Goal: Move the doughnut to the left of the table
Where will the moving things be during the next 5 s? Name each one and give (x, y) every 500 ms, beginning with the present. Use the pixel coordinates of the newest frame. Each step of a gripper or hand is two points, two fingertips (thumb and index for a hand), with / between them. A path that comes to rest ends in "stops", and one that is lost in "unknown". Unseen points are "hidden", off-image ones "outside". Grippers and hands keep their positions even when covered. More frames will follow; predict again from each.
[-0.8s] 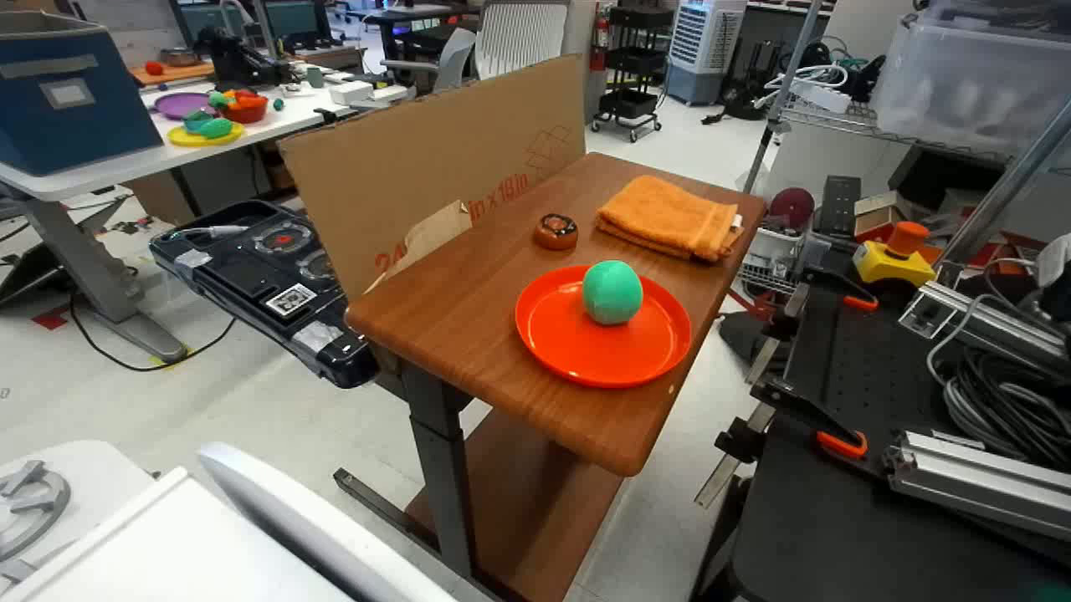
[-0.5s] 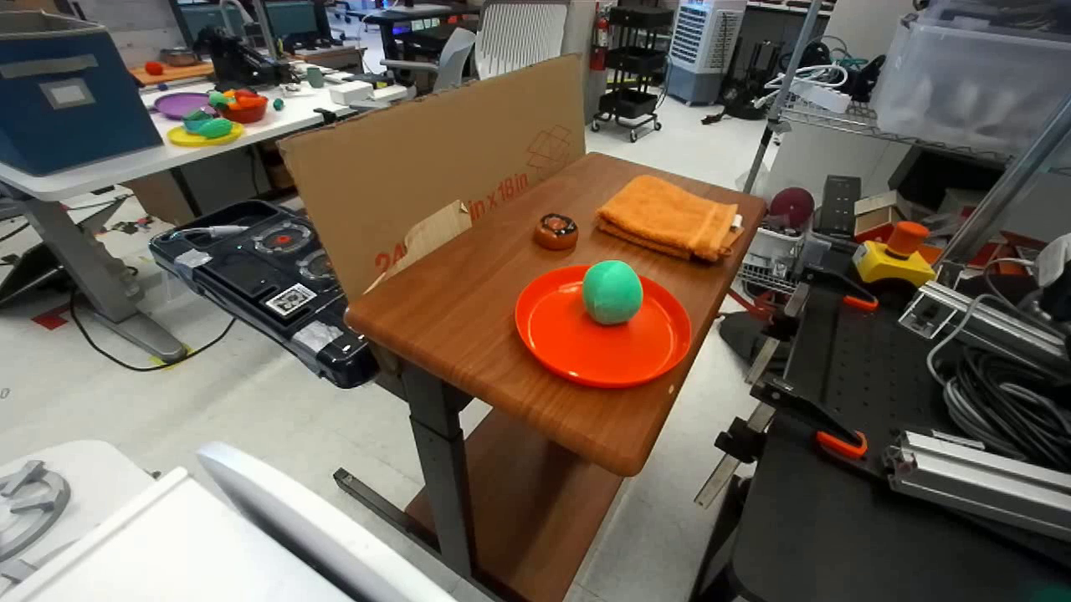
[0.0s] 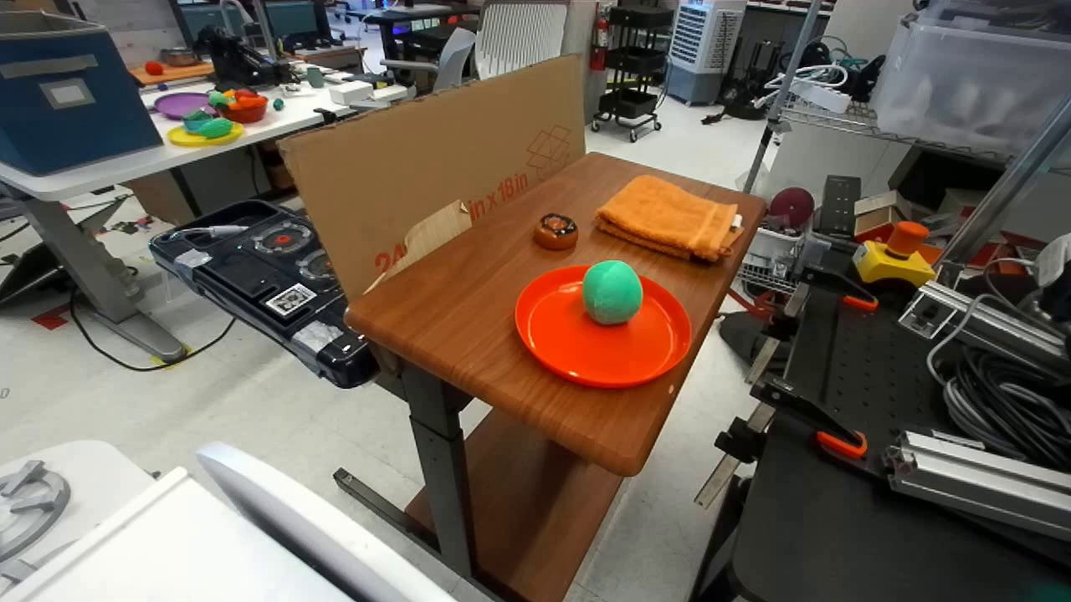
brown toy doughnut: (556, 231) (556, 231) (556, 231) (556, 231) (556, 231) (556, 231) (556, 231) (533, 225) (496, 216) (463, 211) (476, 261)
human hand: outside outside outside (1054, 226)/(1031, 244) (1034, 260)/(1013, 276) outside outside outside outside outside outside
gripper: outside outside outside (644, 79)/(572, 80) (604, 156)/(540, 170) (600, 192)/(540, 213) (595, 212)/(537, 236) (576, 226)/(535, 243) (534, 199)/(490, 213) (491, 206)/(437, 219) (504, 255)/(456, 272)

